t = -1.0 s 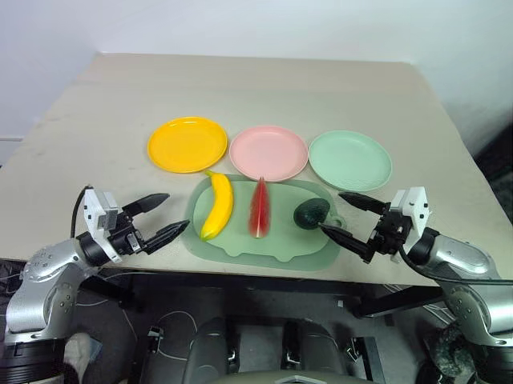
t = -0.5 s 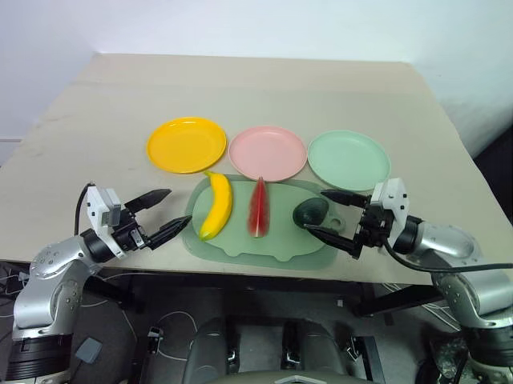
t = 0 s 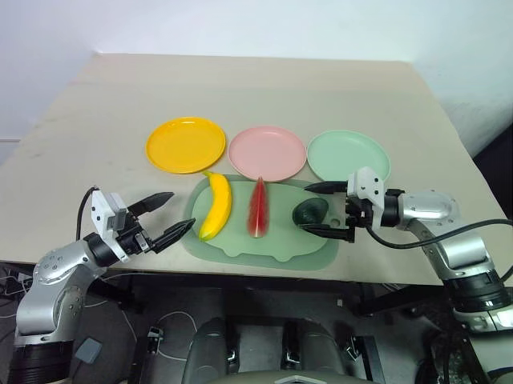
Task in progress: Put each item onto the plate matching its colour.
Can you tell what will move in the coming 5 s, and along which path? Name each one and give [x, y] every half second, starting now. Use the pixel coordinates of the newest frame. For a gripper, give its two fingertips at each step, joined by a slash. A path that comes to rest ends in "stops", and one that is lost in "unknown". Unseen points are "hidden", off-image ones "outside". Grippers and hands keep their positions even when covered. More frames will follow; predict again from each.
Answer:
dark green avocado: [311, 213] [310, 202] [317, 168] [332, 148] [337, 154] [342, 160] [345, 162] [343, 163] [342, 163] stops
red watermelon slice: [258, 209] [255, 209] [255, 209] [255, 209] [255, 209] [255, 209] [255, 209] [256, 213] [253, 213] [254, 193] [256, 150]
left gripper: [174, 194]/[196, 219] [179, 197]/[201, 224] [179, 196]/[201, 223] [181, 195]/[203, 222] [184, 195]/[205, 222] [186, 195]/[207, 222] [189, 194]/[211, 219] [190, 194]/[212, 220] [193, 194]/[214, 219] [192, 195]/[213, 220] [187, 195]/[209, 221]
right gripper: [304, 189]/[297, 226] [302, 187]/[302, 221] [316, 160]/[309, 186] [324, 148]/[312, 167] [306, 164]/[290, 181] [288, 180]/[268, 196] [269, 196]/[245, 208] [269, 201]/[245, 218] [260, 205]/[244, 227] [257, 188]/[246, 201] [259, 145]/[248, 157]

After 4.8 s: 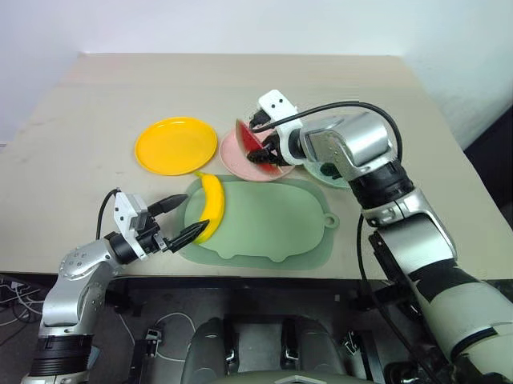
red watermelon slice: [255, 150] [259, 150] [260, 150] [261, 150] [263, 150] [266, 152] [270, 153] stops
yellow banana: [212, 206] [207, 207] [208, 207] [209, 207] [210, 206] [212, 206] [214, 206] [214, 206] [212, 196] [192, 159] [183, 139]
left gripper: [188, 195]/[210, 221] [185, 196]/[208, 221] [185, 195]/[208, 220] [185, 195]/[208, 219] [186, 192]/[211, 215] [196, 187]/[225, 204] [204, 184]/[238, 195] [200, 197]/[234, 200] [204, 192]/[226, 195] [184, 156]/[206, 156] [172, 133]/[198, 130]
right gripper: [258, 144]/[247, 157] [261, 146]/[251, 158] [279, 155]/[264, 171] [296, 164]/[276, 185] [308, 167]/[284, 191] [307, 172]/[284, 199] [307, 175]/[285, 204] [313, 178]/[291, 206] [317, 178]/[293, 206] [309, 174]/[286, 201] [306, 171]/[283, 198]

